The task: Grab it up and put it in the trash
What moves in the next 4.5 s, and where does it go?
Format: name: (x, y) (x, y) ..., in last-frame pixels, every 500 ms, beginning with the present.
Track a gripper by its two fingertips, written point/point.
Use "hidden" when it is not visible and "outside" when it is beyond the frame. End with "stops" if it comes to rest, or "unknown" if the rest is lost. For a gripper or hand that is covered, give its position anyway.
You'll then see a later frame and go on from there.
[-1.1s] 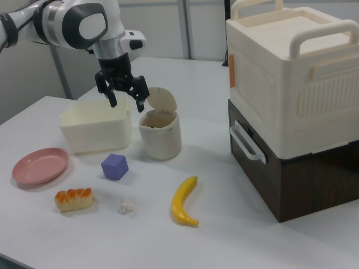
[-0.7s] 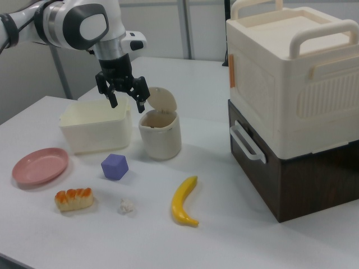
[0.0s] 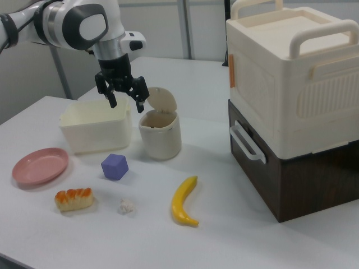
crumpled white paper ball: (126, 206) (126, 206) (126, 206) (128, 199) (131, 189) (132, 184) hidden hidden hidden hidden
black robot gripper: (114, 107)/(141, 112) (108, 140)/(135, 143) (101, 173)/(129, 173) (109, 184)/(130, 183) (121, 186)/(133, 186) (131, 171)/(142, 171) (139, 136)/(156, 138) (141, 110)/(163, 113) (125, 106)/(148, 111) (110, 103)/(133, 109)

